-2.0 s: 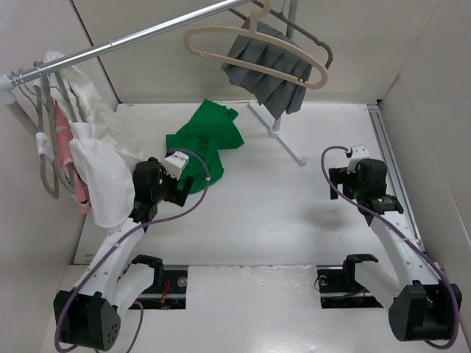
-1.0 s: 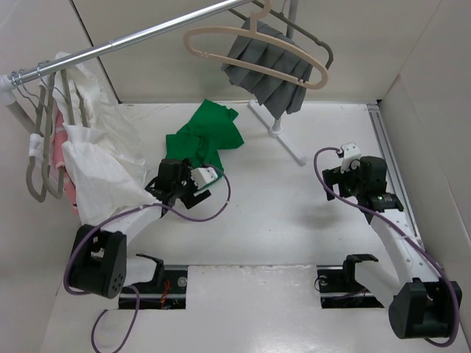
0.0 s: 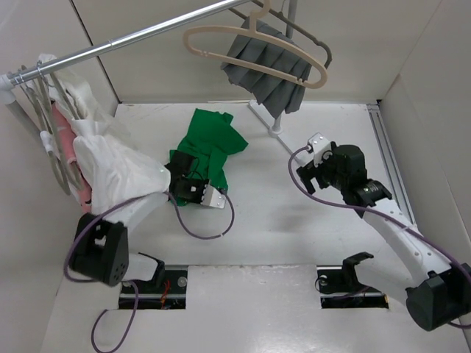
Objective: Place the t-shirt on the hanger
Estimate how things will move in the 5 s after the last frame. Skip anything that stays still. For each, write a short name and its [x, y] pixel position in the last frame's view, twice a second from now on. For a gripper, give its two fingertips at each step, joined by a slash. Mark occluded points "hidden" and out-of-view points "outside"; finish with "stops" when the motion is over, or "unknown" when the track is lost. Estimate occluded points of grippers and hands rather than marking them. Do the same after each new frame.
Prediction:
green t-shirt: [206, 154] [215, 184] [217, 194] [229, 199] [245, 200] [257, 199] [278, 187] [264, 192] [237, 202] [216, 164] [221, 171]
robot's left gripper: [205, 194]/[205, 196] [219, 201]/[214, 225] [194, 185]/[203, 193] [201, 191]/[213, 211] [222, 224]/[222, 226] [211, 217]/[210, 219] [204, 158]/[205, 161] [202, 159]/[212, 174] [202, 156]/[212, 171] [196, 152]/[208, 167] [187, 151]/[196, 159]
robot's right gripper: [301, 178]/[321, 162] [252, 187]/[263, 164] [222, 194]/[225, 183] [248, 188]/[248, 188] [269, 205]/[269, 205] [292, 200]/[292, 200] [292, 147]/[292, 147] [273, 146]/[273, 146] [248, 145]/[248, 145] [202, 104]/[202, 104] [240, 193]/[240, 193]

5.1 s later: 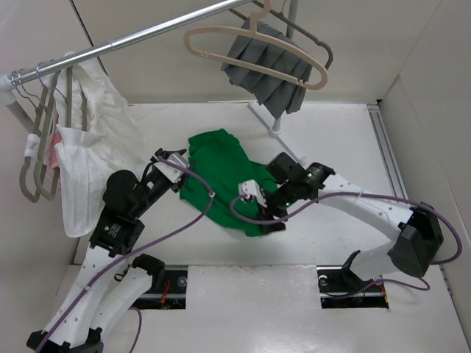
green t-shirt: [228, 184] [233, 193] [235, 200] [230, 229] [230, 230] [231, 231] [232, 224] [230, 196] [230, 206] stops
robot's left gripper: [187, 149]/[197, 158] [193, 154]/[203, 164] [181, 157]/[193, 166] [184, 159]/[195, 166] [190, 161]/[203, 171] [230, 197]/[236, 217] [238, 212]/[239, 213] [206, 157]/[207, 159] [208, 204]/[210, 226] [211, 178]/[223, 192] [213, 183]/[227, 194]
robot's right gripper: [263, 233]/[260, 218] [254, 199]/[262, 177] [242, 184]/[242, 184] [238, 232]/[234, 206] [261, 198]/[265, 187] [258, 227]/[261, 216] [268, 213]/[268, 213] [274, 154]/[274, 154] [274, 233]/[283, 211] [250, 198]/[260, 181] [256, 194]/[256, 194]

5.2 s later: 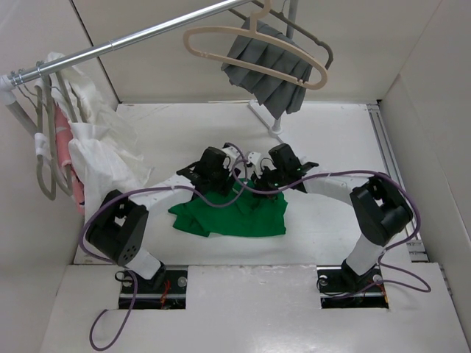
beige plastic hanger: [255, 50] [255, 50] [255, 50] [255, 50] [255, 50] [253, 49] [254, 49] [247, 49] [235, 42] [245, 84] [279, 166]
robot's left gripper: [212, 175]/[228, 185] [220, 178]/[224, 180] [222, 179]/[224, 180] [232, 185]/[233, 187] [223, 194]/[224, 195] [218, 194]/[219, 195] [218, 194]/[219, 196] [218, 195]/[219, 196] [217, 194]/[218, 195] [218, 186]/[219, 187] [215, 176]/[217, 177]
robot's right gripper: [253, 195]/[253, 195] [255, 195]/[255, 195] [262, 190]/[262, 190] [269, 175]/[276, 148] [265, 78]/[277, 49] [275, 59]/[282, 48] [274, 58]/[285, 39] [271, 58]/[279, 45] [272, 57]/[273, 56] [269, 85]/[269, 84] [311, 185]/[312, 184]

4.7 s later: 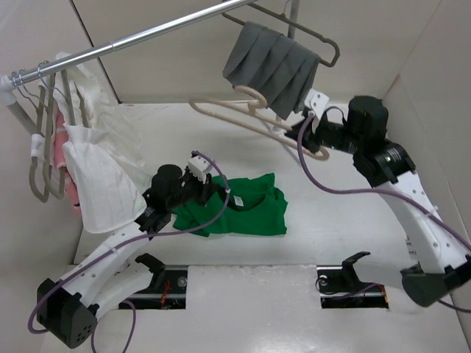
beige plastic hanger: [257, 122] [296, 199] [287, 200] [270, 195] [261, 195] [257, 197] [257, 197] [253, 195] [241, 196] [232, 203] [234, 204]
robot's left gripper: [217, 184]/[219, 185] [215, 174]/[216, 175] [217, 174]/[218, 175] [226, 167]/[227, 168] [234, 179]/[235, 182] [220, 160]/[228, 187] [217, 173]/[219, 198] [226, 187]/[225, 191] [229, 191]/[229, 194] [220, 200]/[219, 203] [219, 200]/[218, 203]
robot's right gripper: [285, 130]/[285, 130] [322, 206]/[323, 205] [311, 210]/[311, 209] [289, 206]/[289, 205] [279, 196]/[279, 195] [277, 205]/[278, 204] [277, 205]/[277, 204] [273, 202]/[274, 201] [264, 201]/[268, 188] [264, 172]/[271, 147] [253, 203]/[258, 190]

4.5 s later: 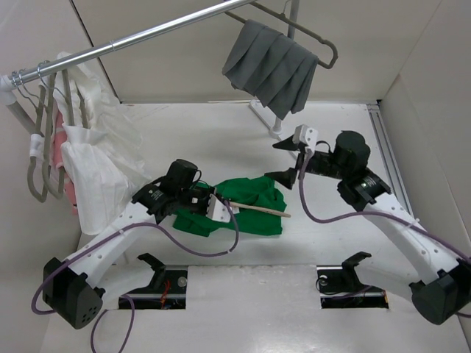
green t-shirt: [229, 207] [230, 207] [232, 206] [238, 202] stops
beige plastic hanger: [232, 204] [234, 204] [236, 201] [240, 188] [244, 190] [247, 190] [247, 189] [247, 188] stops
robot's left gripper: [220, 200]/[219, 203] [219, 200]/[218, 203] [217, 197]/[217, 200] [213, 182]/[213, 185] [224, 190]/[224, 193] [227, 191]/[228, 195] [228, 191]/[228, 194] [227, 190]/[227, 193] stops
robot's right gripper: [264, 172]/[271, 147] [253, 203]/[258, 190] [279, 200]/[279, 200] [299, 194]/[299, 194] [275, 192]/[279, 176] [259, 195]/[259, 174] [249, 190]/[249, 186] [245, 191]/[246, 176] [249, 195]/[249, 191] [243, 196]/[244, 185] [244, 194]/[245, 183]

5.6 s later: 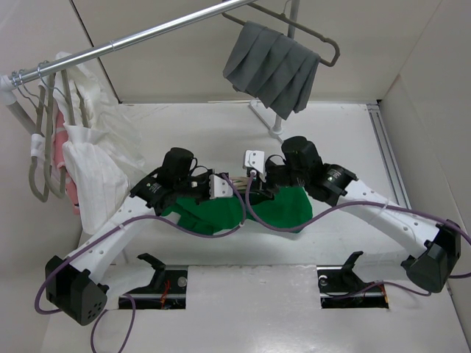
green t-shirt: [240, 204] [240, 204] [240, 204] [239, 204] [239, 204] [242, 202] [250, 202] [255, 207] stops
beige plastic hanger: [247, 188] [247, 188] [247, 188] [246, 188] [246, 187] [256, 184] [267, 184] [259, 188] [254, 188] [250, 190] [250, 190]
robot's left gripper: [225, 189]/[225, 192] [226, 190]/[226, 193] [226, 190]/[226, 193] [224, 190]/[224, 194] [226, 190]/[226, 194] [222, 184]/[223, 188] [218, 168]/[220, 184] [219, 179]/[219, 191] [227, 190]/[226, 195] [229, 175]/[228, 197] [242, 169]/[242, 180]
robot's right gripper: [245, 189]/[246, 177] [246, 187]/[247, 176] [246, 192]/[248, 170] [237, 174]/[237, 174] [239, 177]/[239, 169] [260, 169]/[260, 168] [278, 172]/[278, 171] [263, 174]/[263, 173] [253, 177]/[253, 176] [252, 172]/[252, 172] [247, 178]/[247, 177]

